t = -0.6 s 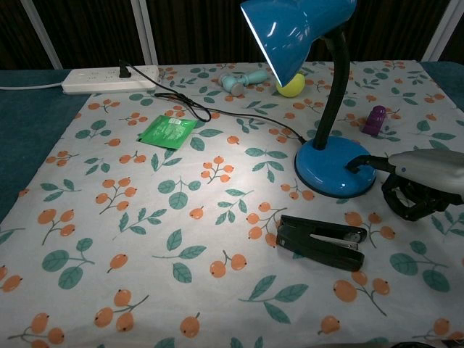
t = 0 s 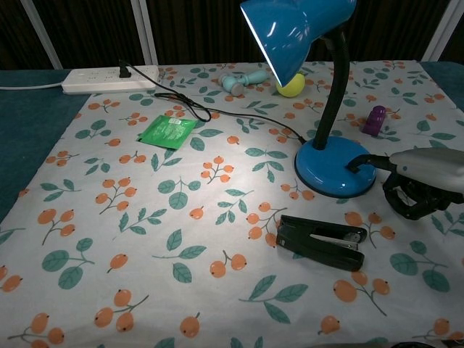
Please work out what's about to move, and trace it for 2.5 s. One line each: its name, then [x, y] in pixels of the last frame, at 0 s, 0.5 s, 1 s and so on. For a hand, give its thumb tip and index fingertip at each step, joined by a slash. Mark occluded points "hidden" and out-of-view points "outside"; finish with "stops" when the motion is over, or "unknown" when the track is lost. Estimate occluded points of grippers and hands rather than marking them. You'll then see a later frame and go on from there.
robot hand: [389, 191]/[348, 167] [388, 191]/[347, 167] [389, 191]/[347, 167] [386, 189]/[347, 167] [394, 167]/[353, 130] outside

